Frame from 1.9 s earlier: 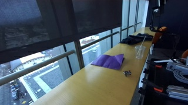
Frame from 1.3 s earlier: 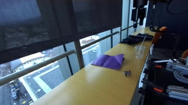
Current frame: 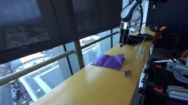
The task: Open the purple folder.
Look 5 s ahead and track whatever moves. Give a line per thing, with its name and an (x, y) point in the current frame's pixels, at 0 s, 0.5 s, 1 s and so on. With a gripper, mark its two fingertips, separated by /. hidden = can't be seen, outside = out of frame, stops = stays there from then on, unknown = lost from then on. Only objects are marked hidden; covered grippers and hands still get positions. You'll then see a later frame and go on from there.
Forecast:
purple folder: (108, 61) (108, 61) (108, 61) (108, 62) (107, 62) (106, 62) (109, 58) (112, 53) (114, 49) (112, 48) (113, 51)
clear plastic cup with straw: (140, 52) (140, 52) (140, 52) (141, 52) (138, 52) (134, 52) stops
gripper: (125, 46)/(122, 47) (122, 49)/(119, 50) (121, 53)/(117, 53) (120, 56)/(115, 56) (117, 57)/(115, 58) (115, 56)/(115, 56) (114, 52)/(114, 52) (119, 46)/(119, 46) (120, 34)/(120, 34) (118, 35)/(118, 35) (118, 44)/(118, 44)

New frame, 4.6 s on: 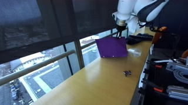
purple folder: (112, 48) (113, 51) (114, 53) (112, 54) (110, 56) (111, 56) (110, 57) (109, 62) stops
clear plastic cup with straw: (135, 52) (134, 52) (136, 53) (138, 53) (139, 53) (137, 53) (135, 53) stops
gripper: (118, 38)/(118, 38) (118, 45)/(118, 45) (118, 51)/(118, 51) (115, 52)/(115, 53) (114, 54)/(114, 54) (114, 55)/(114, 56) (115, 53)/(113, 59) (116, 48)/(112, 56) (121, 43)/(116, 48) (123, 35)/(119, 38) (125, 33)/(122, 36)

